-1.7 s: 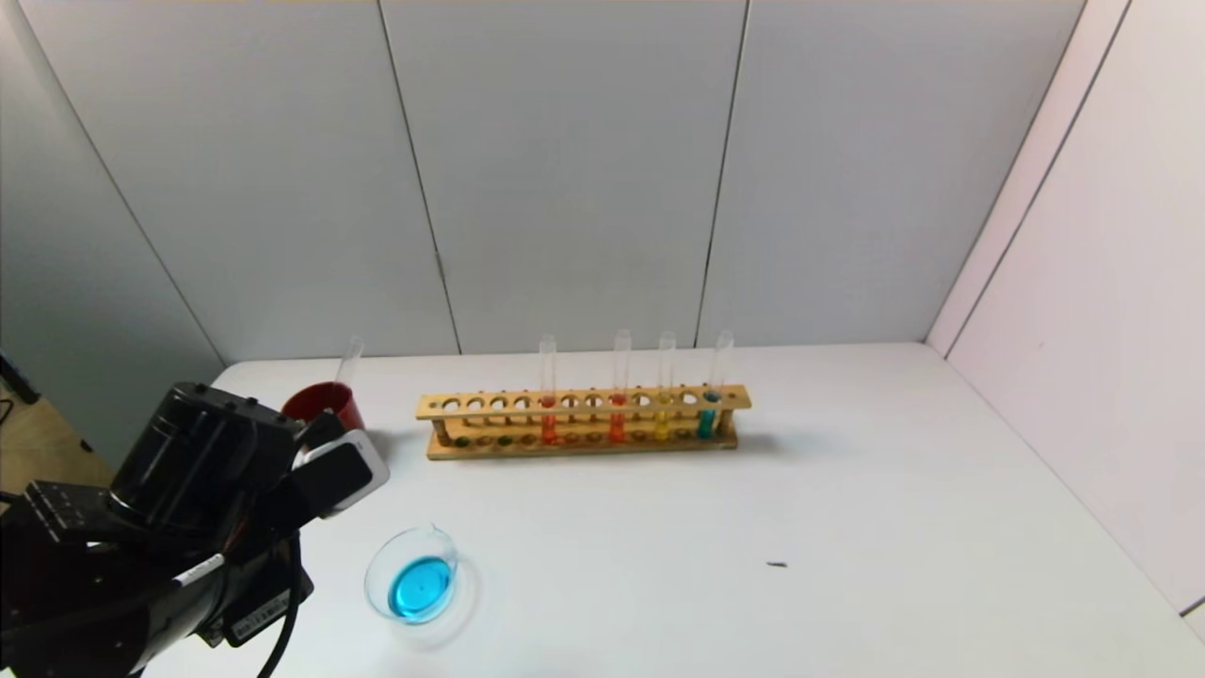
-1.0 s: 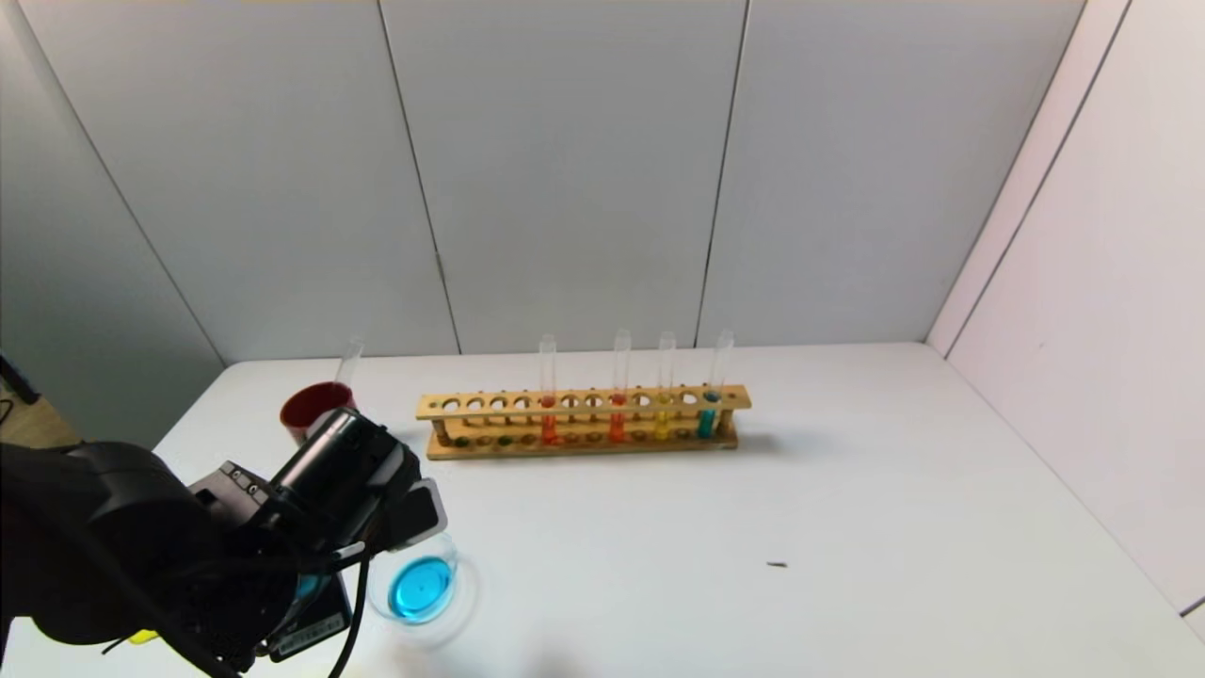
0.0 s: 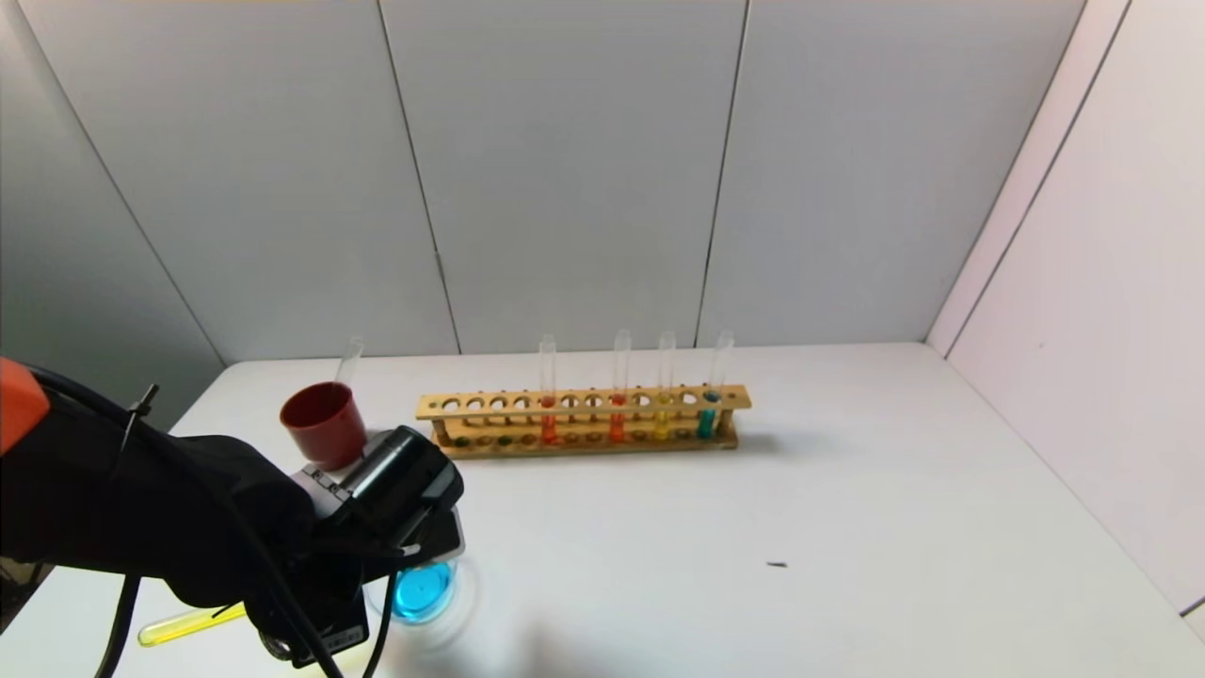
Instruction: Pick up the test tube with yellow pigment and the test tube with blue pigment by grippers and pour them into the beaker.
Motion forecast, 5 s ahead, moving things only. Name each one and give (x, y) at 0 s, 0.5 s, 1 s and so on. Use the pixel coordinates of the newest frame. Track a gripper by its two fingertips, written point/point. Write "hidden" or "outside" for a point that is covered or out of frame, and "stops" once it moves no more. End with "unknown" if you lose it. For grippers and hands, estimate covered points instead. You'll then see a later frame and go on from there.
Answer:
test tube with yellow pigment: (267, 601) (266, 591) (269, 579) (280, 568) (287, 574) (284, 587) (287, 588) (290, 588) (303, 588) (278, 568) (264, 549)
robot's left gripper: (334, 556)/(337, 572) (329, 556)/(330, 573) (332, 545)/(333, 562) (345, 536)/(345, 554) (353, 551)/(351, 569) (349, 566)/(346, 584) (361, 566)/(358, 584) (355, 568)/(352, 586) (379, 556)/(380, 573) (360, 501)/(368, 515) (333, 451)/(349, 460)

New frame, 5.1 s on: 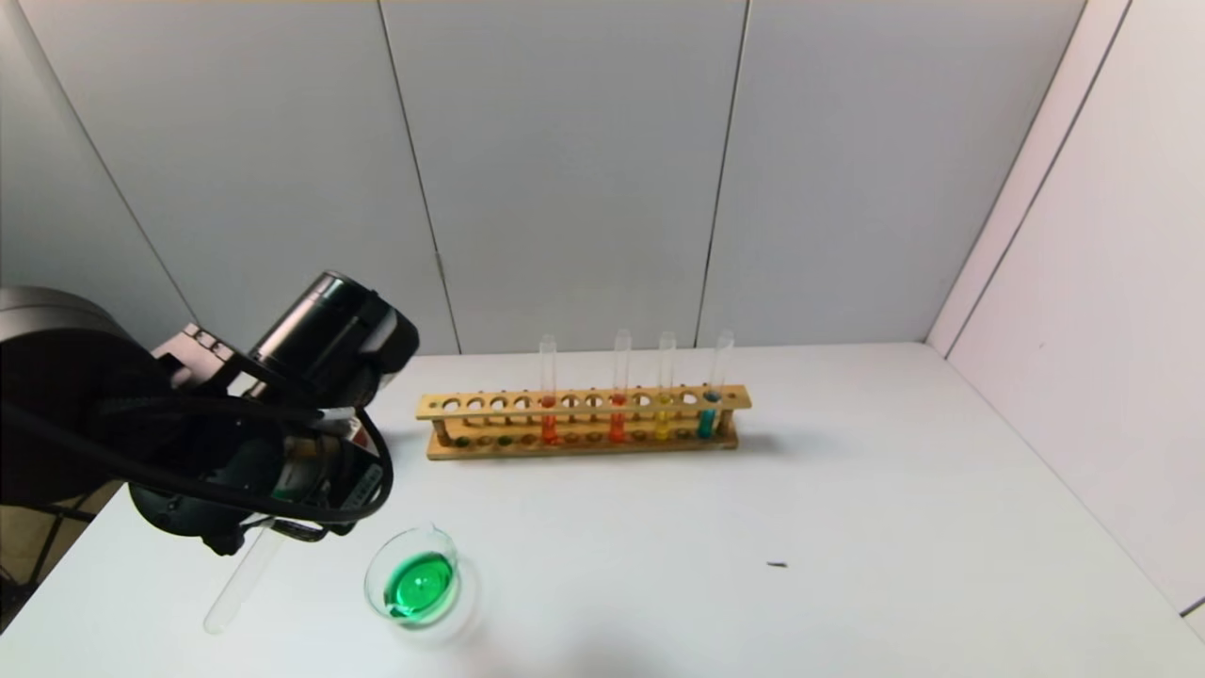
test tube with yellow pigment: (262, 546) (249, 457) (237, 367) (290, 347) (314, 362) (310, 381) (306, 394) (299, 399) stops
robot's left gripper: (325, 442)/(341, 450) (245, 355)/(265, 359) (238, 293)/(256, 294) (287, 281)/(302, 281) (309, 295)/(323, 296) (307, 316)/(320, 316) (283, 324)/(329, 324) (230, 321)/(328, 319) (131, 293)/(258, 287) outside/(94, 306) outside

